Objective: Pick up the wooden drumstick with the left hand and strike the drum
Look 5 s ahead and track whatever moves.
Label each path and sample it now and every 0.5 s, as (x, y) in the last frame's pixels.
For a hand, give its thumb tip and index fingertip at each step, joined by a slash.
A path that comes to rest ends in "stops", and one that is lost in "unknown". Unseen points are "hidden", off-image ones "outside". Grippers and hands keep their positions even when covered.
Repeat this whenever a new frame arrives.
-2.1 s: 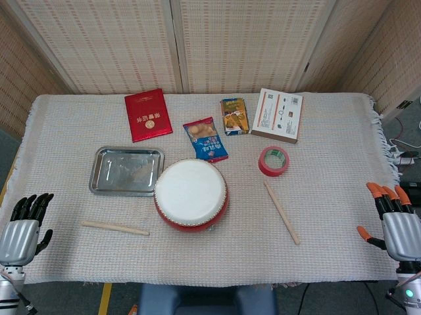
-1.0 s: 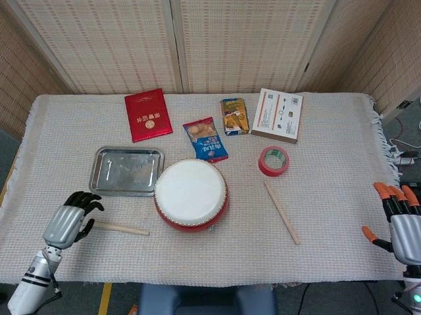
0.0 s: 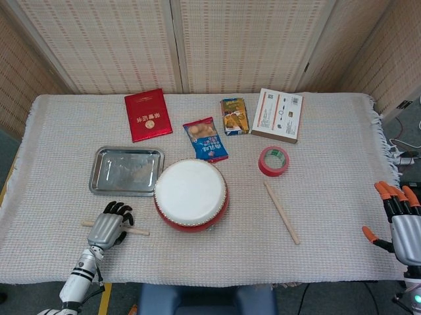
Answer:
wooden drumstick: (115, 228) (115, 228) (117, 227) (123, 224) (123, 225) (114, 221) (110, 222) (108, 219) (119, 222) (126, 229) (132, 234)
left robot hand: (125, 232)/(132, 224) (125, 232)/(131, 226) (125, 233)/(131, 227) (126, 232)/(131, 228) (122, 230)/(127, 221) (113, 224)/(125, 212) (108, 220)/(123, 214) (103, 212)/(125, 211) (119, 218)/(134, 221) (134, 231)/(144, 232) (145, 243)/(151, 242)
right robot hand: (363, 227)/(376, 184) (362, 228)/(374, 184) (362, 229)/(374, 185) (362, 230)/(373, 186) (361, 231)/(372, 187) (361, 233)/(372, 189) (361, 235)/(373, 191) (363, 235)/(374, 191) (365, 234)/(378, 190) (368, 232)/(382, 188) (369, 233)/(384, 188)

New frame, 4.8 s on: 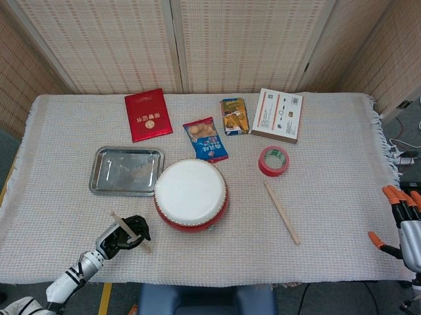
wooden drumstick: (130, 232) (134, 237) (134, 239) (134, 245) (139, 240) (144, 232) (136, 218) (133, 188) (154, 189) (161, 183) (163, 186)
left robot hand: (142, 238)/(149, 239) (149, 250)/(154, 247) (153, 256)/(150, 253) (157, 262)/(150, 259) (160, 263)/(146, 262) (159, 256)/(141, 259) (148, 236)/(129, 244) (128, 204)/(118, 205) (137, 194)/(132, 191) (140, 188)/(135, 184) (144, 188)/(137, 186)
right robot hand: (369, 232)/(383, 188) (370, 233)/(384, 188) (370, 233)/(385, 188) (369, 232)/(384, 188) (369, 232)/(384, 188) (369, 232)/(385, 188) (371, 231)/(386, 187) (370, 225)/(386, 180) stops

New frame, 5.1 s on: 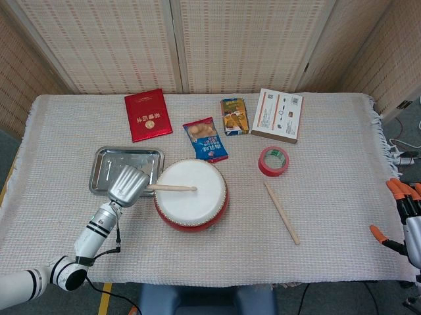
wooden drumstick: (163, 188) (162, 186) (162, 181) (160, 181) (161, 180) (160, 181) (159, 183) (159, 182) (158, 186) (139, 160) (135, 157)
left robot hand: (145, 189)/(138, 186) (143, 188)/(137, 185) (143, 184)/(136, 182) (142, 184)/(136, 182) (141, 184)/(135, 181) (140, 185)/(134, 182) (139, 187)/(133, 184) (139, 186)/(133, 183) (140, 188)/(134, 186) (120, 167)/(114, 164) (118, 163)/(113, 160)
right robot hand: (370, 226)/(387, 182) (369, 227)/(385, 182) (369, 227)/(385, 182) (369, 227)/(384, 182) (366, 229)/(378, 184) stops

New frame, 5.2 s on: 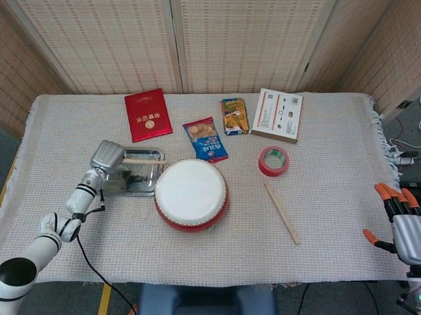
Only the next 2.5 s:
wooden drumstick: (136, 161) (138, 166) (146, 157) (147, 162) (146, 173) (147, 167)
left robot hand: (120, 165)/(116, 161) (122, 169)/(132, 151) (123, 172)/(137, 141) (109, 171)/(118, 139) (91, 171)/(94, 137) (59, 215)/(57, 180)
right robot hand: (364, 230)/(376, 185) (366, 230)/(378, 185) (367, 230)/(379, 185) (367, 230)/(380, 185) (368, 230)/(380, 184) (356, 234)/(366, 189)

